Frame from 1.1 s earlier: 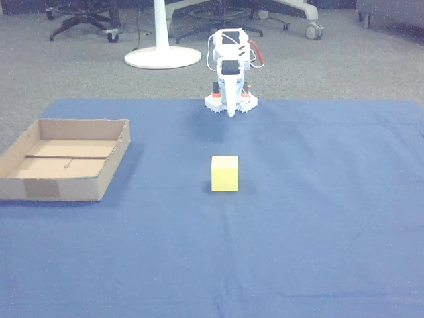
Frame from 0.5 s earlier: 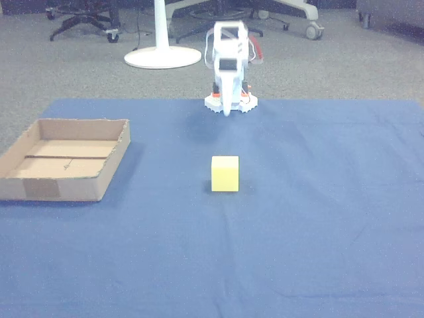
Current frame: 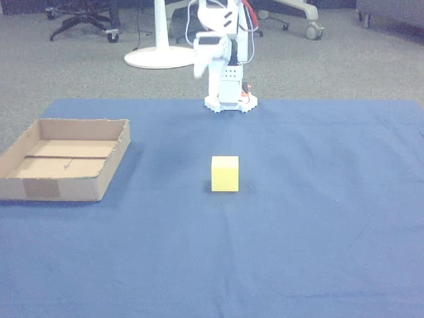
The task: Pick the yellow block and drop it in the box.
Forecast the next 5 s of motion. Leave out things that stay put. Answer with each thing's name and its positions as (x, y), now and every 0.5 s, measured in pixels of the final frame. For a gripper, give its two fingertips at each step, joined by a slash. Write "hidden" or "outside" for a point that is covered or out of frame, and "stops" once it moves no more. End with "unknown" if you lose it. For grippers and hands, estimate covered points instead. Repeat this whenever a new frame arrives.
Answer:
yellow block: (225, 174) (225, 174) (226, 172) (201, 164) (137, 148) (74, 133) (46, 133) (40, 145) (34, 156) (32, 161) (32, 161)
white robot gripper: (197, 76)/(213, 99) (217, 155)/(219, 148) (216, 169)/(218, 164) (191, 159)/(195, 155) (126, 140)/(137, 139) (62, 122)/(78, 124) (75, 114)/(90, 117) (140, 115)/(149, 115) (206, 116)/(208, 114) (232, 117)/(232, 114) (233, 117)/(233, 114)

